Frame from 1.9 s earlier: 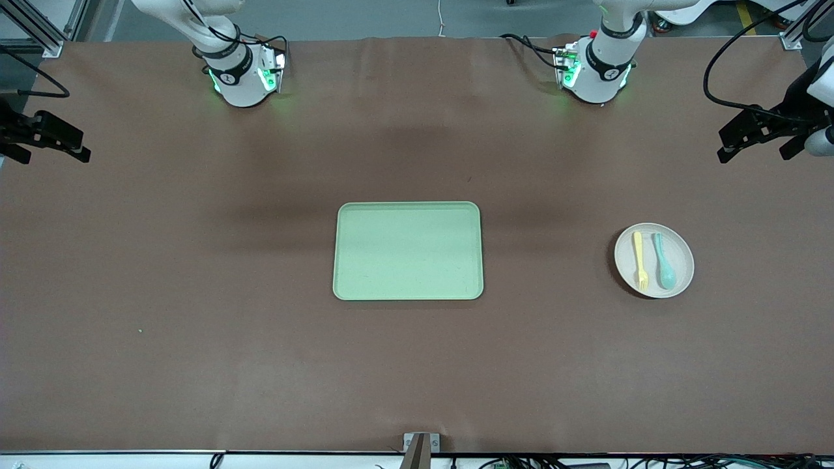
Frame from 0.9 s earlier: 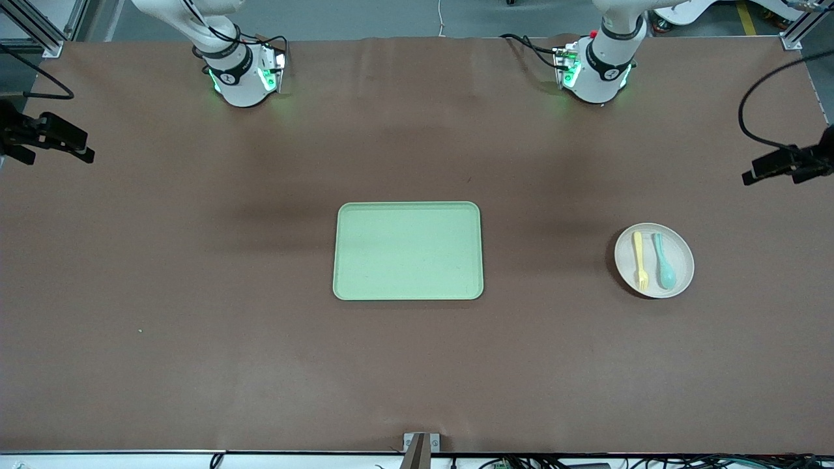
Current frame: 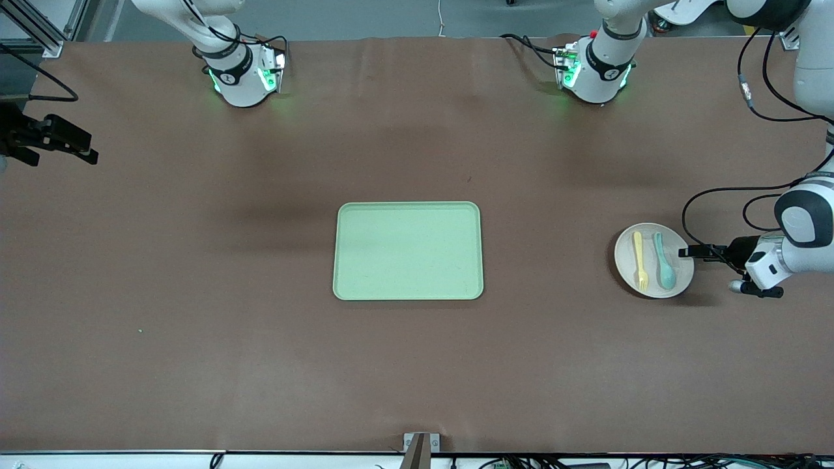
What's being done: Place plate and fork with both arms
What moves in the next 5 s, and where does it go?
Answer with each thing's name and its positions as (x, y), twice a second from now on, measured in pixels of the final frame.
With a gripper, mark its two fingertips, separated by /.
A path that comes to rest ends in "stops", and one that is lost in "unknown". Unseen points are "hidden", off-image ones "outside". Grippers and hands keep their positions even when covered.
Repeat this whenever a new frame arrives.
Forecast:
round beige plate: (654, 261) (653, 261) (639, 266) (625, 271) (611, 276) (527, 269) (473, 260) (441, 253) stops
yellow fork: (640, 259) (639, 260) (626, 265) (614, 271) (601, 276) (520, 269) (467, 260) (436, 254) stops
teal spoon: (663, 262) (663, 262) (649, 268) (636, 274) (623, 280) (539, 273) (486, 263) (454, 255) stops
robot's left gripper: (681, 255)/(705, 259) (684, 256)/(695, 258) (686, 259)/(688, 260) (681, 268)/(683, 268) (646, 282)/(647, 283) (562, 272)/(564, 272) (492, 261)/(494, 261) (474, 249)/(475, 249) (472, 245)/(474, 246) (470, 247)/(480, 248) (505, 274)/(525, 275)
robot's right gripper: (39, 161)/(94, 159) (42, 163)/(96, 161) (43, 164)/(97, 162) (43, 164)/(97, 162) (43, 165)/(97, 163) (124, 188)/(174, 190) (252, 220)/(296, 218) (325, 243)/(365, 243) (368, 252)/(404, 252) (402, 249)/(428, 248) (419, 243)/(439, 241)

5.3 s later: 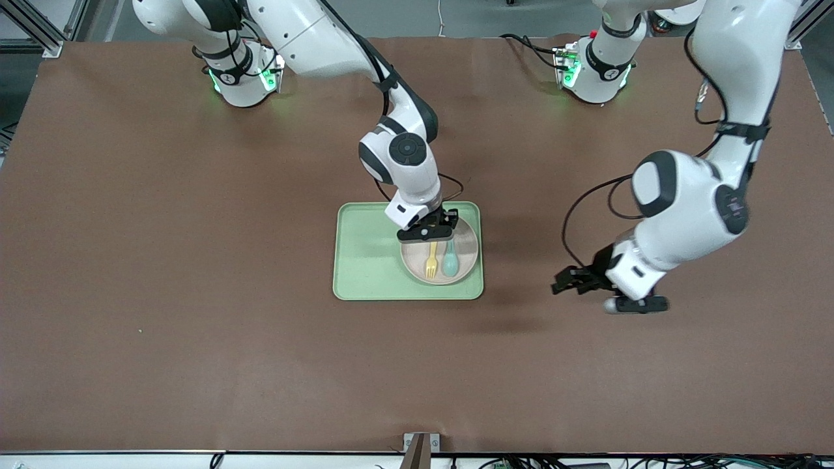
yellow fork: (433, 249) (432, 249) (421, 252) (411, 255) (386, 260) (367, 261) stops
robot's left gripper: (554, 291)/(577, 291) (639, 272)/(677, 270) (696, 218)/(744, 215) (718, 182)/(773, 180) (731, 179)/(789, 179) (735, 179)/(793, 179) (734, 179)/(793, 179) (724, 183)/(782, 185) stops
robot's right gripper: (425, 235)/(444, 234) (425, 233)/(441, 232) (426, 232)/(434, 232) (419, 236)/(428, 236) (377, 244)/(386, 245) (362, 239)/(371, 239) (357, 235)/(378, 235) (249, 218)/(291, 221) (100, 184)/(144, 185) (37, 166)/(83, 164) (22, 164)/(78, 160)

